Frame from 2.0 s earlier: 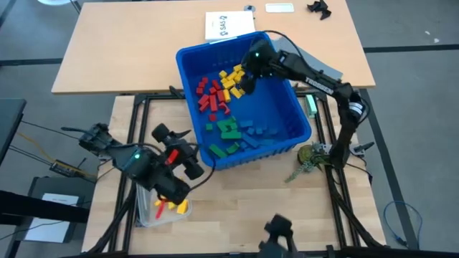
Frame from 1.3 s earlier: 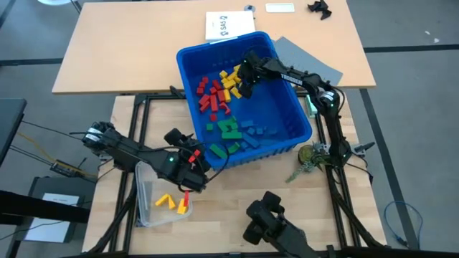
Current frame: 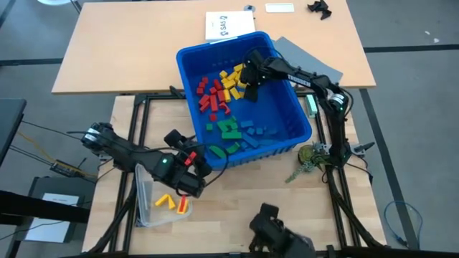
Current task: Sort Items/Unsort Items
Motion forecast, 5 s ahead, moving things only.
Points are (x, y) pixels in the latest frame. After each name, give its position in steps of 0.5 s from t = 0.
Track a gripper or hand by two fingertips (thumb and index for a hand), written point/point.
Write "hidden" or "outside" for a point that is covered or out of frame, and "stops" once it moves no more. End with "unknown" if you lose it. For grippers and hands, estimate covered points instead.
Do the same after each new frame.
yellow rectangular block: (243, 85) (223, 110) (202, 148) (194, 164) (181, 176) (169, 183) (169, 189) (170, 188) hidden (170, 188) (170, 188)
robot's left gripper: (196, 135)/(205, 145) (189, 125)/(200, 137) (180, 110)/(192, 123) (180, 110)/(192, 122) (180, 109)/(192, 122) (181, 111)/(193, 124) (181, 114)/(193, 126) (183, 115)/(194, 127) (190, 128)/(200, 139) (189, 135)/(198, 143) (192, 137)/(201, 146)
robot's right gripper: (246, 90)/(247, 86) (227, 115)/(227, 109) (204, 153)/(203, 146) (193, 168)/(192, 160) (182, 185)/(181, 177) (171, 187)/(169, 178) (182, 182)/(179, 168) (213, 136)/(212, 123) (237, 91)/(240, 81) (241, 87)/(246, 80) (237, 90)/(243, 84)

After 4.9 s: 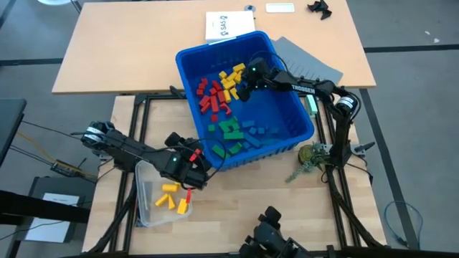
small yellow cube: hidden hidden hidden hidden hidden (215, 133) (189, 160) (171, 181) (171, 179) (181, 191) (181, 192)
robot's left gripper: (192, 137)/(201, 146) (191, 138)/(201, 146) (192, 138)/(201, 147) (192, 139)/(202, 148) (188, 131)/(198, 141) (182, 110)/(192, 122) (172, 102)/(183, 114) stops
robot's right gripper: (238, 88)/(244, 82) (239, 94)/(245, 88) (242, 96)/(244, 93) (241, 90)/(241, 90) (234, 99)/(234, 99) (218, 130)/(218, 130) (188, 161)/(188, 161) (175, 178)/(175, 178) (174, 177)/(174, 177) (174, 178)/(174, 169) (175, 177)/(175, 164)

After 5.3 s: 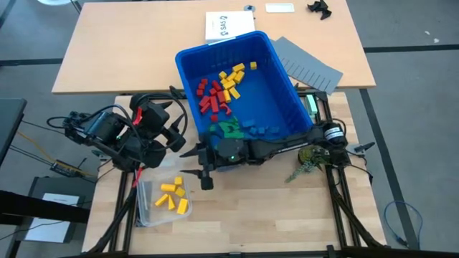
yellow rectangular block: (235, 92) (235, 92) (235, 92) (235, 92) (235, 92) (235, 92) (234, 92) (233, 89) (230, 92) (225, 108) (215, 127)
robot's left gripper: (172, 102)/(184, 114) (173, 104)/(185, 116) (178, 117)/(188, 128) (185, 132)/(194, 142) (193, 143)/(201, 152) (195, 143)/(204, 152) (197, 142)/(205, 151) (197, 142)/(205, 151) (199, 143)/(207, 152) (200, 139)/(207, 149) (184, 122)/(190, 132)
robot's right gripper: (180, 170)/(180, 157) (201, 134)/(202, 121) (225, 89)/(229, 78) (234, 86)/(240, 76) (231, 94)/(236, 86) (231, 93)/(236, 86) (231, 97)/(236, 91) (233, 93)/(235, 89) (229, 90)/(231, 85) (224, 108)/(225, 102) (216, 136)/(215, 129)

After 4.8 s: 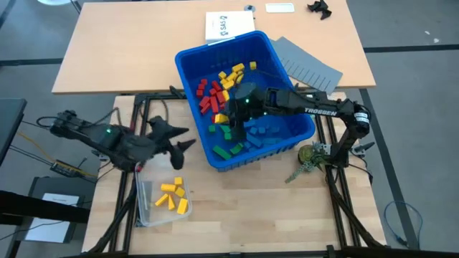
yellow rectangular block: (222, 118) (205, 141) (188, 164) (180, 179) (178, 189) (176, 199) (175, 203) stops
small yellow cube: (178, 181) (178, 181) (178, 181) (176, 180) (173, 178) (170, 177) stops
robot's left gripper: (190, 130)/(196, 140) (183, 119)/(189, 130) stops
robot's right gripper: (221, 123)/(221, 117) (201, 155)/(201, 148) (183, 177)/(182, 170) (168, 181)/(167, 174) (170, 181)/(168, 167) (192, 165)/(189, 151) (207, 138)/(206, 124) (217, 107)/(218, 94) (224, 99)/(228, 88) (221, 92)/(228, 81) (224, 85)/(232, 75)

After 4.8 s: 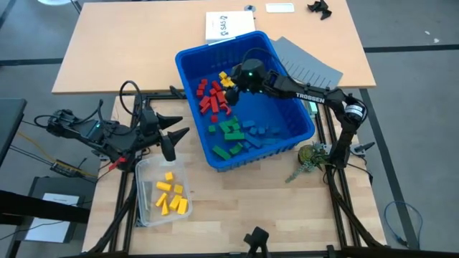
yellow rectangular block: (227, 96) (227, 96) hidden (231, 95) (230, 93) (224, 95) (212, 111) (199, 137) (186, 162) (175, 174) (166, 192)
robot's right gripper: (222, 87)/(229, 76) (228, 86)/(236, 78) (222, 90)/(231, 83) (227, 98)/(236, 92) (232, 98)/(235, 95) (223, 95)/(226, 91) (208, 125)/(209, 119) (193, 155)/(193, 148) (182, 166)/(182, 159) (172, 181)/(172, 173) (170, 183)/(169, 170)

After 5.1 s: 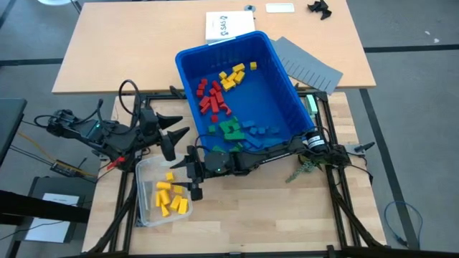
yellow rectangular block: (239, 77) (239, 77) hidden hidden hidden hidden hidden hidden hidden hidden (225, 95)
gloved hand: outside outside outside (255, 238)/(264, 229) (251, 224)/(260, 215) (257, 212)/(266, 201) (255, 214)/(263, 204) (254, 216)/(262, 207) (257, 222)/(266, 212) (260, 227)/(270, 218) outside
robot's right gripper: (171, 183)/(170, 168) (200, 145)/(201, 129) (222, 92)/(227, 77) (223, 74)/(229, 62) (222, 88)/(224, 76) (233, 91)/(231, 79) (230, 93)/(228, 83) (230, 94)/(229, 89) (232, 92)/(231, 87) (231, 82)/(231, 76) (229, 91)/(229, 84)

